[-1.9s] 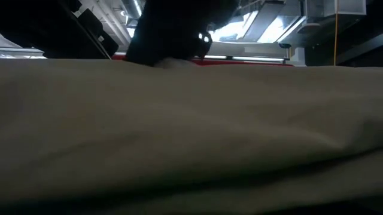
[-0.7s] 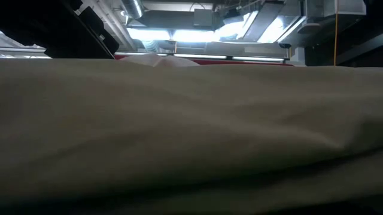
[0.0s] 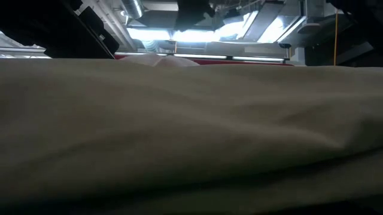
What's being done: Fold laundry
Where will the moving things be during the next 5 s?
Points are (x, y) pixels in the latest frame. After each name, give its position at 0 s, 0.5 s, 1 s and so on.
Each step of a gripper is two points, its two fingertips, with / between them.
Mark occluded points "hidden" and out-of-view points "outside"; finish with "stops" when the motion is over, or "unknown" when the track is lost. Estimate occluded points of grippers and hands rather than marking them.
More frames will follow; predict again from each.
pink button-up shirt: hidden hidden hidden hidden hidden hidden hidden hidden hidden (199, 51) (199, 42)
white garment: (159, 63) (159, 62) (157, 60) (154, 59) (149, 57) stops
left gripper: (128, 76)/(108, 81) (131, 75)/(111, 80) (139, 70)/(120, 77) (153, 56)/(129, 70) (175, 31)/(134, 57) (187, 16)/(138, 49) (187, 19)/(138, 51) (190, 23)/(149, 49) (197, 25)/(178, 45) (197, 25)/(191, 39) (187, 21)/(180, 31)
right gripper: (177, 30)/(184, 32) (193, 52)/(199, 53) (201, 72)/(209, 73) (203, 78)/(214, 79) (205, 81)/(220, 82) (206, 85)/(220, 86) (206, 90)/(215, 91) (205, 77)/(210, 79) (200, 47)/(206, 49) (197, 29)/(203, 31) outside

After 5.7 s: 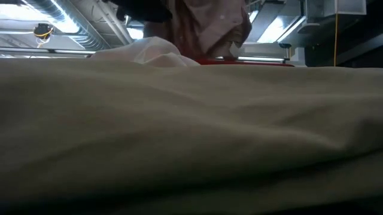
pink button-up shirt: (199, 31) (201, 31) (204, 31) (207, 30) (208, 30) (205, 29) (192, 21) (181, 14) (192, 20) (203, 26) (219, 38)
left gripper: (172, 15)/(164, 21) (178, 23)/(171, 35) (183, 27)/(177, 47) (183, 10)/(182, 50) (184, 8)/(186, 46) (183, 12)/(183, 27) (178, 1)/(177, 8) outside outside outside outside

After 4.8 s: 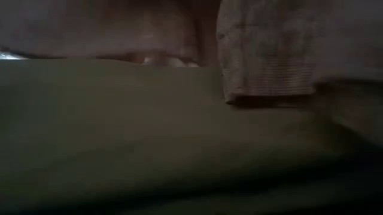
pink button-up shirt: (209, 30) (233, 51) (215, 39) stops

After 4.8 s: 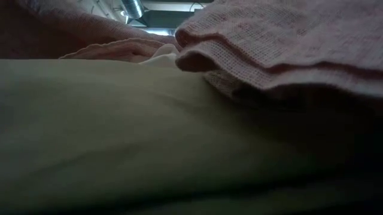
pink button-up shirt: (215, 42) (217, 41) (208, 36) (199, 31) (190, 27) (182, 27) (177, 27) (177, 28) (177, 29) (182, 30) (189, 30)

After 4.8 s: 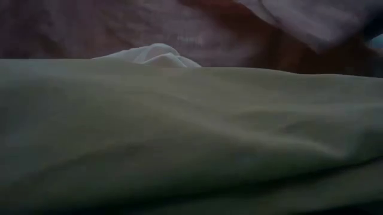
pink button-up shirt: (189, 30) (190, 30) (191, 30) (191, 31) (192, 34) (193, 38) (194, 43) (194, 47) stops

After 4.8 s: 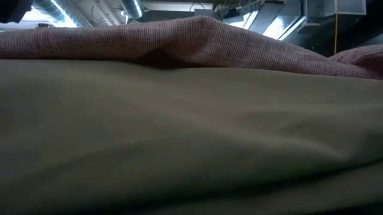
pink button-up shirt: (194, 47) (194, 47) (194, 47) (195, 49) (194, 54) (194, 55) (193, 53) stops

